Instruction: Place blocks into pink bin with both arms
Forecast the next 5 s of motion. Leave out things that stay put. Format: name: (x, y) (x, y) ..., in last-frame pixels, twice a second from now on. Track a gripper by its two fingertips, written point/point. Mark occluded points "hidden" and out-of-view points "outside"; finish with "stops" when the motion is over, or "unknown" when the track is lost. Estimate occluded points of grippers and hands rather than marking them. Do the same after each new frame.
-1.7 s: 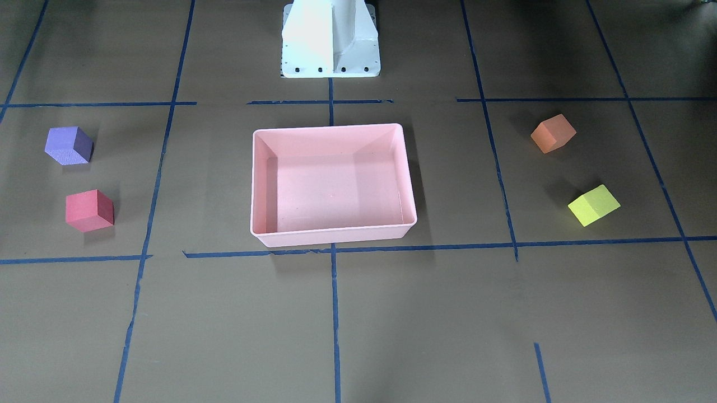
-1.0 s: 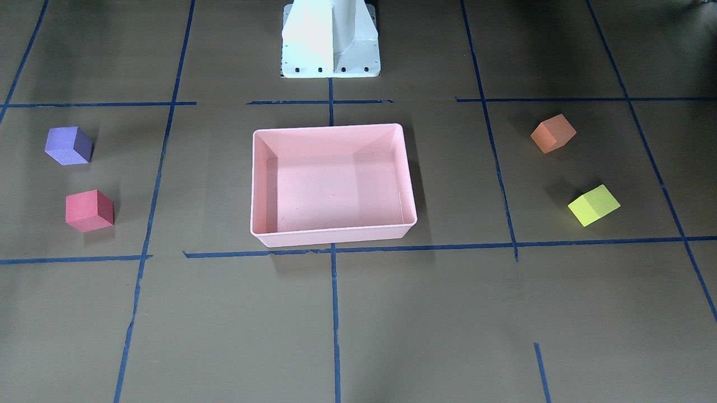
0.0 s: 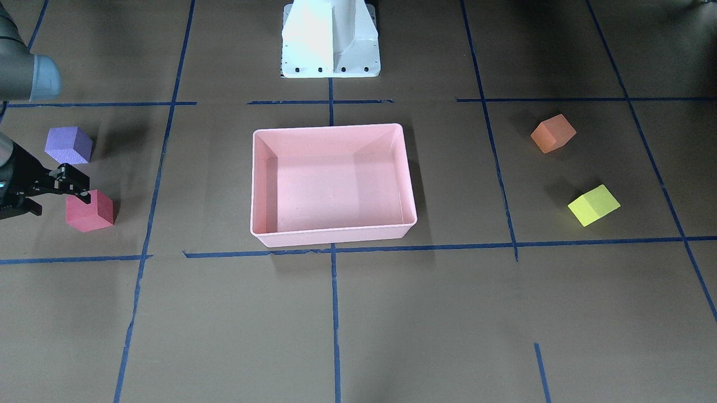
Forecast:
red block: (90, 210) (95, 213) (101, 215) (126, 218) (197, 206) (278, 167) (306, 169) (304, 175) (303, 181) stops
robot's left gripper: outside/(716, 112) outside/(716, 112) outside/(716, 112) outside/(716, 112) outside outside outside/(714, 136) (702, 164)/(661, 160) (643, 179)/(613, 187) (616, 196)/(587, 208) (599, 198)/(570, 209)
robot's right gripper: (87, 200)/(41, 211) (103, 199)/(60, 209) (113, 200)/(75, 210) (135, 210)/(107, 218) (217, 200)/(188, 204) (298, 163)/(270, 163) (322, 150)/(287, 149) (306, 161)/(263, 162) (262, 180)/(215, 184) (241, 187)/(194, 192) (236, 188)/(188, 193)

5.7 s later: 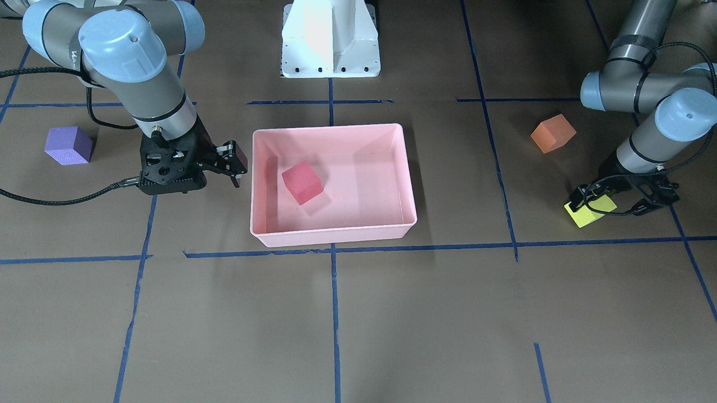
purple block: (69, 146) (69, 146) hidden hidden (69, 146) (69, 146) (69, 146) (85, 150) (101, 154) (138, 161) (216, 175)
yellow block: (590, 207) (562, 212) (493, 204) (416, 189) (366, 179) (356, 180) (347, 180) stops
robot's left gripper: (590, 204)/(570, 211) (567, 210)/(546, 213) (501, 208)/(476, 209) (404, 178)/(378, 179) (385, 165)/(343, 166) (383, 163)/(341, 164) (386, 164)/(345, 164) (387, 164)/(346, 164) (392, 163)/(350, 164) (420, 158)/(377, 154) (499, 170)/(456, 159)
robot's right gripper: (235, 185)/(188, 190) (228, 177)/(180, 183) (174, 168)/(124, 178) (85, 153)/(32, 167) (53, 145)/(2, 157) (71, 155)/(27, 164) (79, 147)/(37, 153) (84, 141)/(43, 146) (95, 146)/(69, 151) (150, 157)/(124, 162) (230, 163)/(202, 165)

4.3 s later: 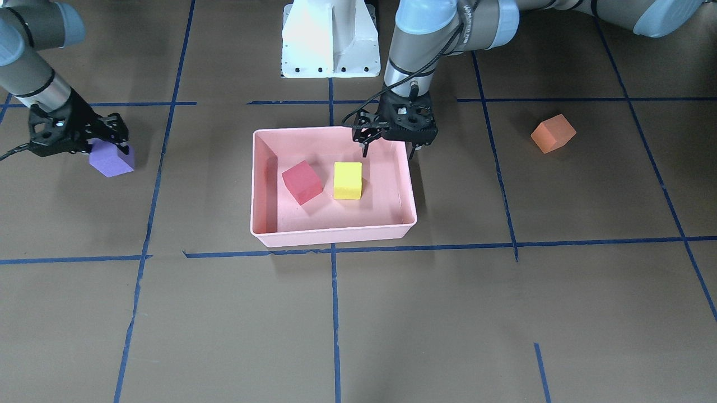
purple block: (112, 157) (190, 170) (269, 184) (282, 195) (295, 205) (304, 213) stops
orange block: (553, 133) hidden hidden hidden hidden (553, 133) (553, 133) (553, 133) (552, 132) (551, 132) (535, 133)
robot's left gripper: (405, 160)/(363, 157) (466, 165)/(423, 156) (548, 175)/(505, 161) (562, 173)/(519, 160) (591, 158)/(549, 148) (593, 135)/(559, 139) (568, 125)/(537, 133) (572, 123)/(541, 131) (569, 127)/(538, 135) (559, 131)/(538, 137) (541, 132)/(520, 135)
robot's right gripper: (127, 152)/(102, 158) (203, 162)/(175, 165) (283, 180)/(255, 180) (314, 195)/(271, 196) (303, 193)/(259, 193) (287, 188)/(243, 190) (279, 185)/(235, 187) (276, 186)/(233, 188) (271, 187)/(228, 189) (270, 185)/(226, 188) (268, 181)/(224, 184)

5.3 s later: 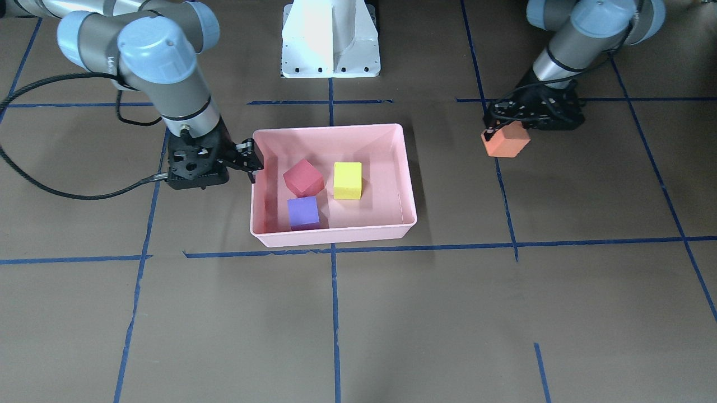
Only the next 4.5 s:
orange block: (506, 138) (445, 156) (383, 175) (381, 191) (380, 207) stops
robot's left gripper: (506, 140)/(484, 140) (438, 147)/(411, 147) (392, 171)/(361, 173) (432, 173)/(389, 172) (512, 178)/(468, 169) (653, 182)/(606, 166) outside/(711, 141) outside outside outside
robot's right gripper: (252, 180)/(207, 186) (201, 182)/(154, 191) (175, 179)/(127, 189) (159, 178)/(110, 190) (61, 171)/(8, 187) outside outside stops

